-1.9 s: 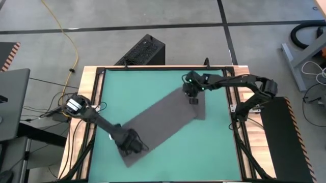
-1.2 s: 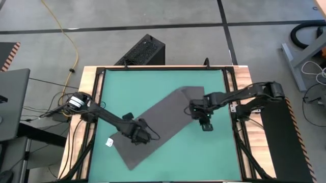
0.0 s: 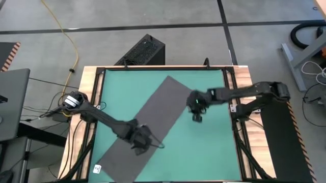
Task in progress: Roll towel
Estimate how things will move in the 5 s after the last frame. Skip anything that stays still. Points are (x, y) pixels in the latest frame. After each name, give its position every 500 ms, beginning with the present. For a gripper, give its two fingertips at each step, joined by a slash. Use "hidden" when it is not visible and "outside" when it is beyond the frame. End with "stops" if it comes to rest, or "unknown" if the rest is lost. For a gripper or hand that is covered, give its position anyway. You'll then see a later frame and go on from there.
grey towel: (144, 131) (144, 131) (136, 129) (132, 128) (129, 128) (129, 128) (133, 128) (140, 127) (140, 127) (142, 127) (149, 127)
robot's left gripper: (142, 137)/(142, 137) (173, 104)/(173, 104) (148, 93)/(148, 93) (120, 84)/(120, 84) (132, 121)/(132, 121) (127, 135)/(127, 135) (129, 133)/(129, 133) (145, 130)/(145, 130) (140, 106)/(140, 106) (133, 90)/(133, 90) (125, 99)/(125, 99)
robot's right gripper: (188, 112)/(188, 109) (186, 126)/(186, 122) (186, 128)/(186, 124) (188, 135)/(188, 131) (178, 147)/(178, 143) (152, 158)/(152, 153) (146, 163)/(145, 159) (169, 152)/(167, 148) (161, 155)/(159, 152) (164, 157)/(163, 155) (188, 145)/(188, 144)

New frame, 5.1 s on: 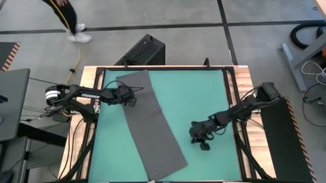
grey towel: (151, 127) (151, 127) (151, 125) (149, 122) (143, 120) stops
robot's left gripper: (124, 100)/(124, 100) (139, 86)/(139, 86) (137, 84)/(137, 84) (124, 83)/(124, 83) (117, 87)/(117, 87) (125, 71)/(125, 71) (158, 121)/(158, 121) (169, 155)/(168, 159) (165, 159)/(163, 165) (162, 163)/(160, 169) (160, 167)/(157, 173)
robot's right gripper: (191, 143)/(191, 142) (178, 148)/(177, 148) (178, 150)/(178, 150) (179, 145)/(179, 145) (183, 141)/(182, 140) (186, 141)/(186, 140) (190, 146)/(187, 142) (193, 143)/(189, 140) (191, 144)/(187, 141) (191, 146)/(187, 142) (192, 148)/(187, 145)

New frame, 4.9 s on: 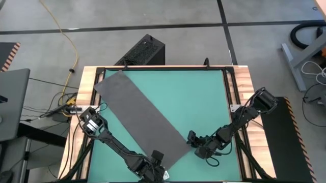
robot's left gripper: (160, 167)/(157, 173) (160, 167)/(159, 168) (160, 164)/(160, 165) (160, 166)/(160, 166) (159, 172)/(159, 172) (156, 170)/(156, 170) (156, 169)/(156, 169) (157, 168)/(157, 168) (157, 168)/(157, 168) (157, 169)/(157, 169) (159, 170)/(159, 170)
robot's right gripper: (192, 148)/(187, 144) (192, 149)/(189, 147) (191, 152)/(190, 151) (190, 152)/(190, 151) (189, 147)/(189, 147) (187, 144)/(187, 144) (192, 160)/(187, 154) (192, 165)/(187, 159) (188, 163)/(183, 157) (186, 156)/(185, 155) (186, 150)/(186, 150)

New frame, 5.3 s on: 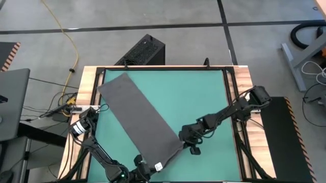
robot's left gripper: (158, 171)/(158, 171) (156, 170)/(156, 170) (150, 170)/(150, 171) (154, 169)/(155, 171) (163, 155)/(163, 155) (165, 163)/(165, 163) (163, 160)/(163, 160) (160, 157)/(160, 157) (158, 156)/(158, 156) (158, 156)/(158, 156) (156, 160)/(156, 160)
robot's right gripper: (183, 149)/(183, 148) (180, 147)/(180, 146) (177, 148)/(177, 147) (177, 147)/(177, 147) (177, 147)/(177, 147) (177, 148)/(176, 146) (176, 149)/(175, 146) (178, 150)/(177, 145) (185, 144)/(182, 139) (195, 153)/(191, 149) (184, 155)/(181, 150)

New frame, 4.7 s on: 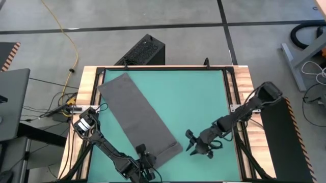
robot's left gripper: (157, 158)/(157, 158) (156, 160)/(156, 160) (155, 160)/(155, 160) (155, 162)/(155, 162) (154, 165)/(154, 165) (153, 166)/(153, 166) (151, 165)/(151, 165) (148, 159)/(150, 163) (154, 169)/(156, 177) (152, 167)/(154, 174) (153, 166)/(155, 173)
robot's right gripper: (190, 155)/(186, 151) (181, 154)/(178, 150) (178, 149)/(175, 145) (178, 148)/(178, 148) (178, 145)/(178, 145) (177, 143)/(177, 143) (180, 146)/(180, 145) (180, 145)/(180, 144) (179, 144)/(179, 144) (176, 144)/(176, 143) (176, 144)/(176, 143)

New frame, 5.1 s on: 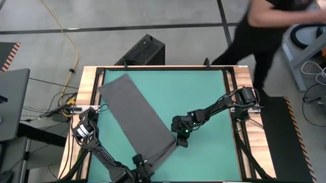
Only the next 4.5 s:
robot's left gripper: (153, 166)/(155, 173) (153, 171)/(153, 171) (152, 174)/(152, 174) (151, 175)/(151, 175) (151, 168)/(151, 168) (150, 166)/(150, 166) stops
robot's right gripper: (176, 144)/(176, 143) (178, 146)/(178, 145) (182, 148)/(182, 147) (181, 147)/(181, 146) (185, 145)/(185, 143) (184, 163)/(182, 159) (177, 160)/(173, 153) (176, 157)/(173, 150) (180, 164)/(176, 156) (176, 157)/(172, 149)

